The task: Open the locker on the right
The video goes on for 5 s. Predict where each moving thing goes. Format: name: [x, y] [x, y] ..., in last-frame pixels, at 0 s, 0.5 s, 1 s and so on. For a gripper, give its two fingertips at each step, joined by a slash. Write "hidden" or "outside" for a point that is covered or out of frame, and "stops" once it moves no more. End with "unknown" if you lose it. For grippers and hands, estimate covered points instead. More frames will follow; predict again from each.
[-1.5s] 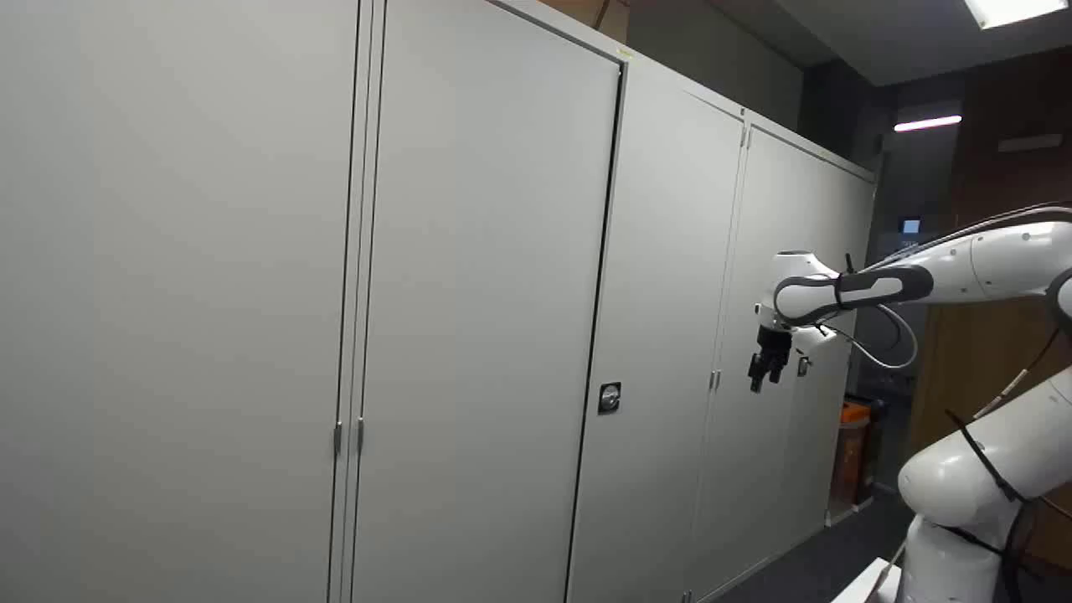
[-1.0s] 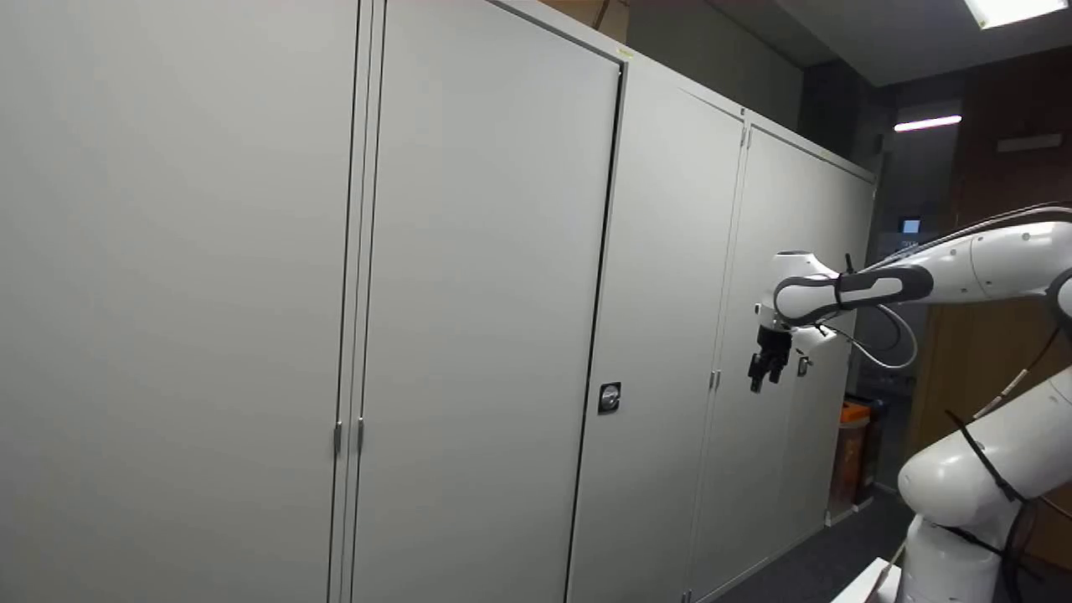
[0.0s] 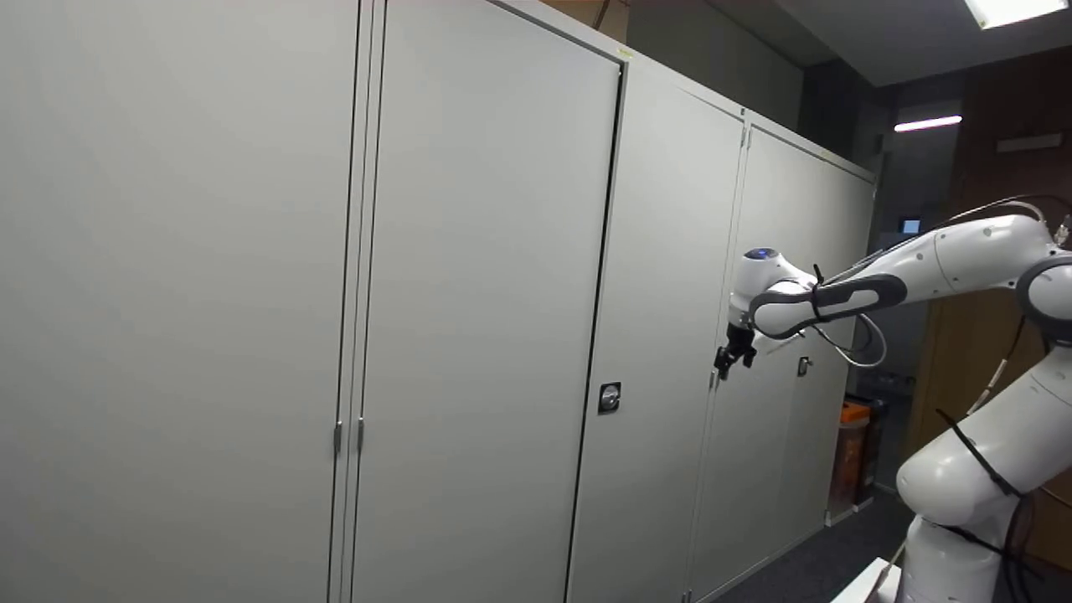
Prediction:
gripper: [745, 365]/[723, 378] [722, 340]/[696, 350] [695, 321]/[667, 328] [673, 308]/[644, 315] [649, 299]/[621, 303] [637, 297]/[611, 298] [633, 295]/[606, 296] stops

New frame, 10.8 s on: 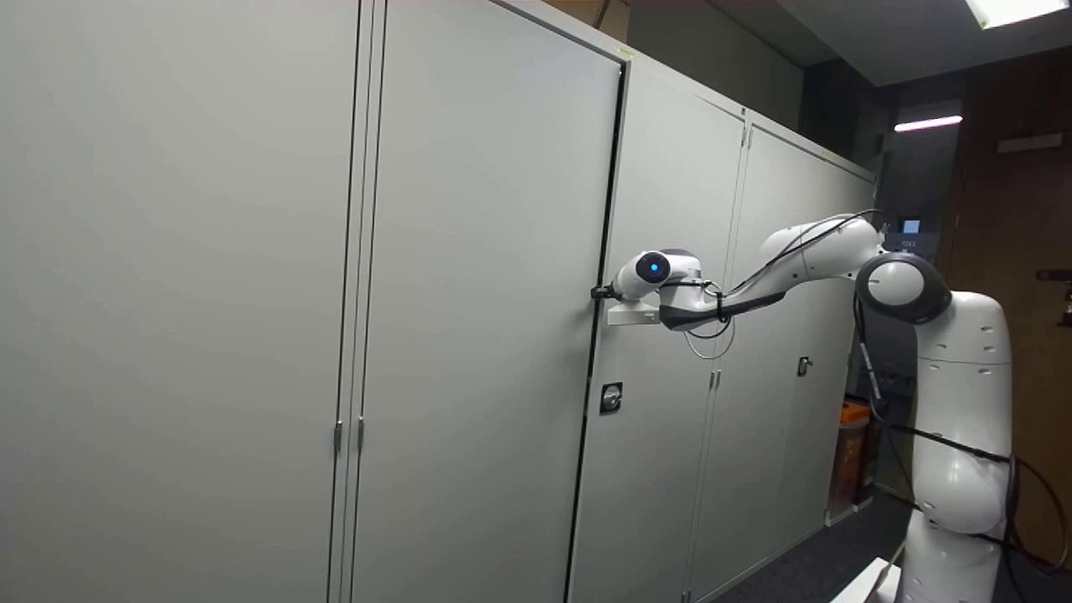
grey metal locker door: [657, 348] [657, 348] [657, 348] [658, 348] [662, 348] [665, 348] [669, 350] [673, 350] [678, 350] [683, 351] [689, 352]
gripper: [626, 296]/[597, 297] [626, 297]/[597, 298] [629, 297]/[600, 298] [634, 299]/[604, 300] [640, 301]/[610, 301] [648, 301]/[618, 302] [658, 301]/[626, 303] [666, 302]/[634, 304] [675, 304]/[642, 306] [686, 306]/[653, 307] [696, 306]/[662, 309]

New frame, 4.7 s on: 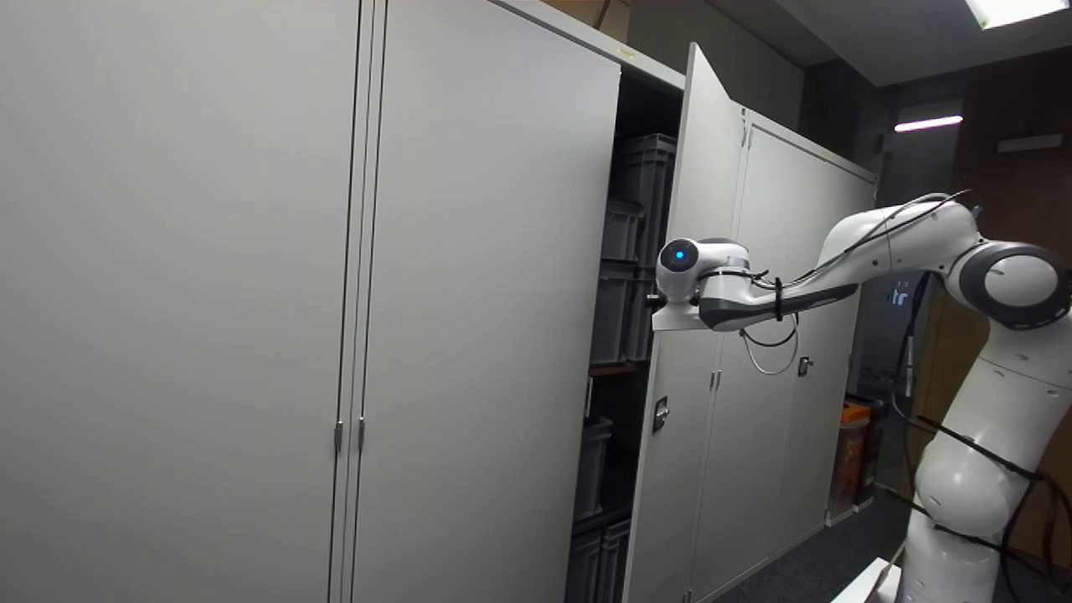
grey metal locker door: [685, 352] [690, 352] [695, 352] [701, 353] [705, 353] [709, 353] [715, 353] [722, 353] [729, 354] [736, 355] [742, 355]
gripper: [690, 306]/[656, 308] [699, 307]/[664, 309] [708, 308]/[673, 310] [718, 307]/[682, 309] [726, 308]/[690, 310] [735, 309]/[699, 311] [745, 311]/[708, 312] [759, 316]/[721, 317] [774, 319]/[735, 320] [784, 321]/[745, 322] [794, 322]/[754, 323]

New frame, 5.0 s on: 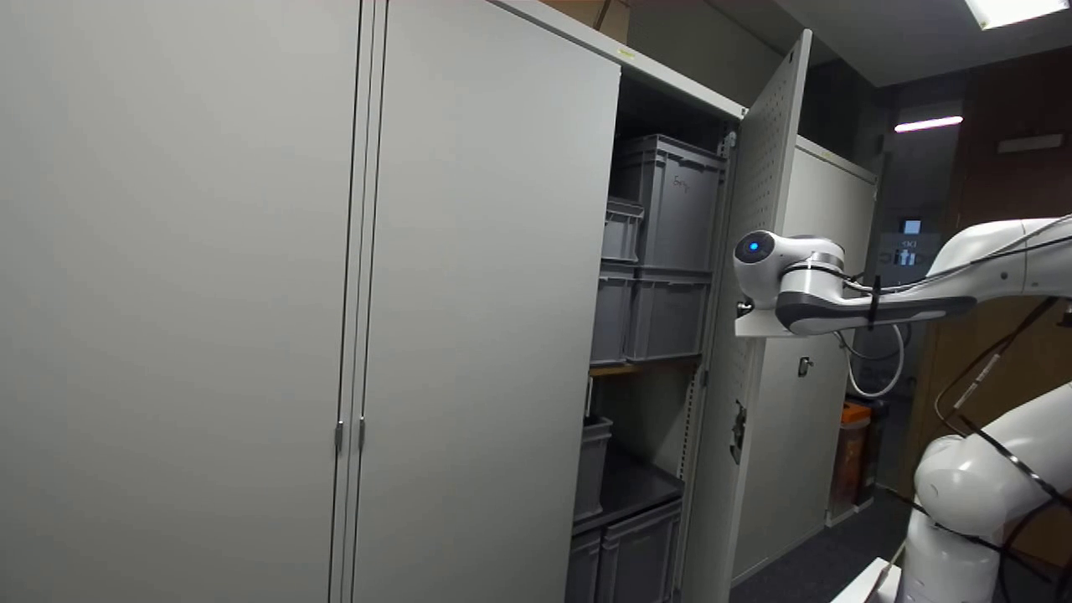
grey metal locker door: [742, 355] [751, 355] [766, 355] stops
gripper: [794, 322]/[754, 323] [810, 326]/[769, 327] [829, 335]/[788, 336] [832, 335]/[792, 336] [824, 330]/[784, 332] [812, 326]/[772, 328] [801, 321]/[761, 323] [785, 313]/[745, 317] [770, 306]/[731, 311] [759, 306]/[721, 312] [755, 301]/[719, 309]

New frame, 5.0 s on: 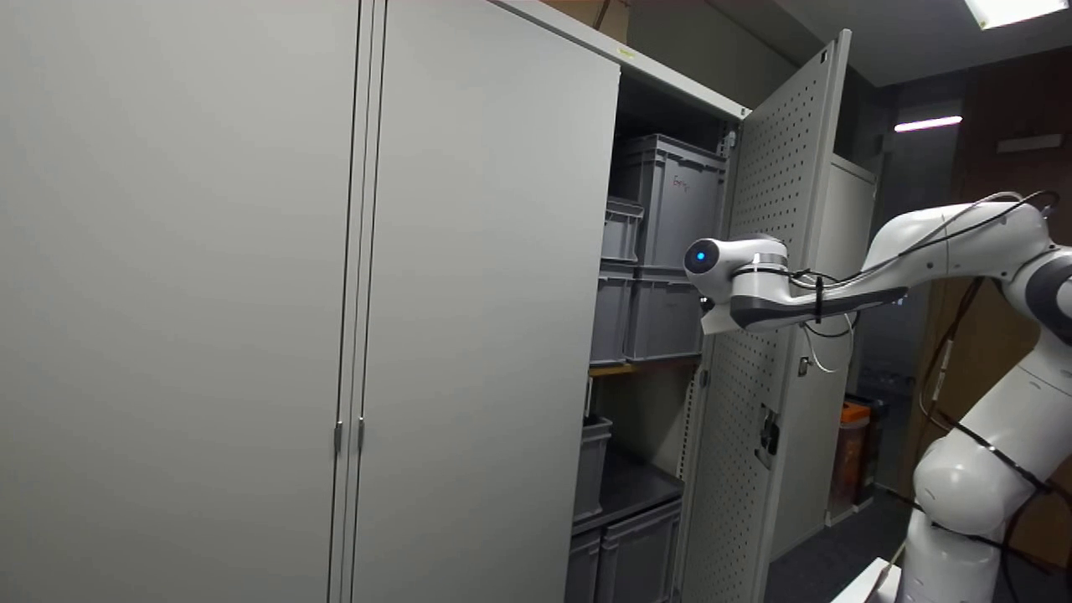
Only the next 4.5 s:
gripper: [755, 301]/[719, 309] [752, 297]/[733, 302] [759, 299]/[759, 299] [777, 298]/[777, 298] [784, 297]/[783, 297] [786, 298]/[786, 298] [790, 298]/[789, 298] [797, 298]/[797, 298] [803, 298]/[803, 298] [807, 301]/[807, 301]

